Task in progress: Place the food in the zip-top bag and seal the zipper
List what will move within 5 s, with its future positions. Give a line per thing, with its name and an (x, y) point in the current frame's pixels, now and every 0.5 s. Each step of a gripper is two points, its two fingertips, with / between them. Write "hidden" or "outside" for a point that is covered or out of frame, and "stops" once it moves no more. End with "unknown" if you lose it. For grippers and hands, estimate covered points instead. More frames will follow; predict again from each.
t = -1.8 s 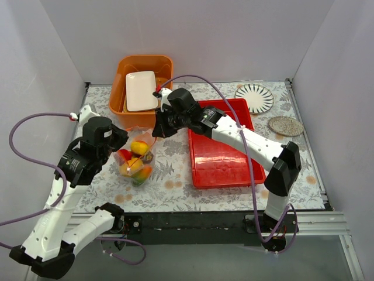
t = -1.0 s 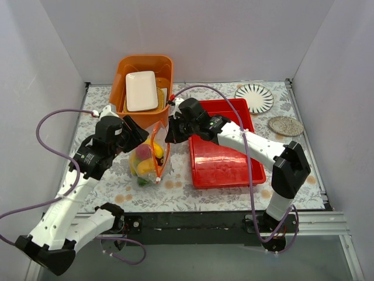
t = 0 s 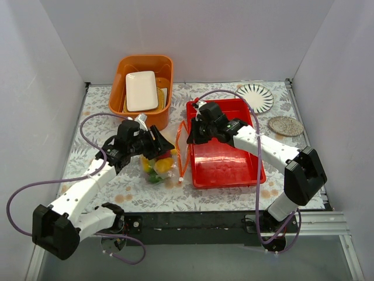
clear zip-top bag of food with orange zipper: (165, 156) (166, 155) (162, 146) (164, 144) (167, 145) (170, 146) (172, 145) stops
robot's left gripper: (166, 151)/(174, 147) (157, 151)/(165, 146) (126, 148)/(135, 140) (93, 149)/(101, 137) (101, 147)/(111, 135) (149, 155)/(158, 147) (160, 170)/(167, 162) (171, 180)/(180, 172) (171, 179)/(178, 172) (174, 175)/(179, 170) (175, 172)/(179, 168)
robot's right gripper: (187, 142)/(187, 142) (186, 142)/(186, 142) (164, 125)/(164, 125) (142, 122)/(142, 122) (165, 128)/(165, 128) (189, 138)/(189, 138) (194, 138)/(194, 138) (196, 137)/(196, 137) (196, 139)/(196, 139) stops

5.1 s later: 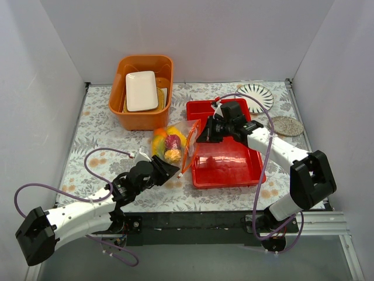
robot's left gripper: (175, 172)/(178, 168) (175, 169)/(176, 168) (175, 167)/(176, 166) (176, 165)/(177, 164) (177, 167)/(177, 166) (178, 169)/(179, 168) (176, 170)/(179, 168) (176, 173)/(179, 170) (178, 168)/(178, 168) (178, 164)/(178, 163) (179, 165)/(179, 165)
robot's right gripper: (197, 140)/(197, 140) (198, 141)/(198, 141) (198, 140)/(206, 141) (187, 153)/(202, 155) (184, 145)/(198, 147) (187, 143)/(194, 144) (190, 142)/(190, 142) (190, 141)/(190, 141) (190, 143)/(190, 143) (195, 147)/(205, 149) (184, 169)/(192, 170)

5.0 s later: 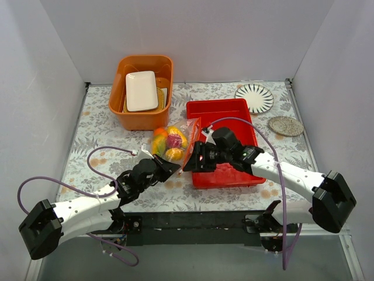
robot's left gripper: (179, 165)/(179, 165) (179, 165)/(180, 165) (180, 164)/(180, 164) (174, 171)/(177, 167) (174, 172)/(177, 169) (176, 169)/(179, 166) (177, 169)/(179, 167) (178, 168)/(179, 166) (178, 167)/(179, 166) (175, 168)/(177, 165) (178, 168)/(180, 165)
robot's right gripper: (184, 169)/(192, 170) (180, 170)/(186, 172) (181, 169)/(181, 169) stops

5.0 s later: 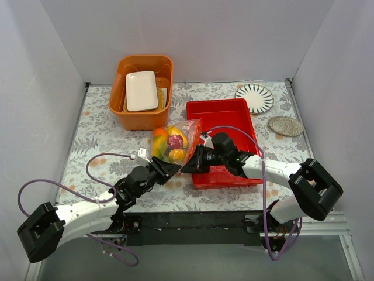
robot's left gripper: (178, 168)/(180, 165) (180, 166)/(180, 166) (179, 167)/(180, 166) (180, 171)/(181, 169) (180, 170)/(184, 164) (183, 165)/(184, 163) (184, 163)/(184, 162) (182, 163)/(182, 162) (180, 163)/(180, 162) (177, 166)/(178, 165) (173, 169)/(173, 168)
robot's right gripper: (181, 170)/(182, 171) (181, 170)/(182, 171) (184, 164)/(184, 164) (187, 159)/(187, 159) (185, 160)/(185, 161) (185, 160)/(185, 161) (185, 160)/(186, 160) (184, 159)/(184, 159) (183, 157)/(184, 158) (185, 156)/(185, 156) (187, 155)/(187, 155)

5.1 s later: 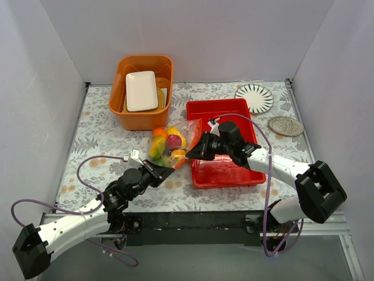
clear zip-top bag of food with orange zipper: (174, 144) (173, 145) (173, 147) (172, 148) (170, 148) (169, 148) (168, 149) (168, 149) (171, 151) stops
robot's left gripper: (173, 169)/(173, 168) (170, 170)/(170, 169) (166, 170)/(166, 169) (161, 168)/(162, 168) (159, 169)/(159, 168) (156, 168)/(156, 167) (154, 168)/(155, 168) (154, 168)/(154, 168) (154, 168)/(155, 168) (156, 169)/(160, 164) (146, 160)/(161, 146)
robot's right gripper: (187, 154)/(188, 155) (189, 153)/(189, 154) (193, 149)/(193, 149) (195, 142)/(196, 142) (197, 139)/(197, 139) (199, 137)/(199, 138) (204, 133)/(205, 133) (205, 131)/(205, 131) (210, 125)/(215, 131) (207, 131)/(213, 135) (187, 144)/(188, 144)

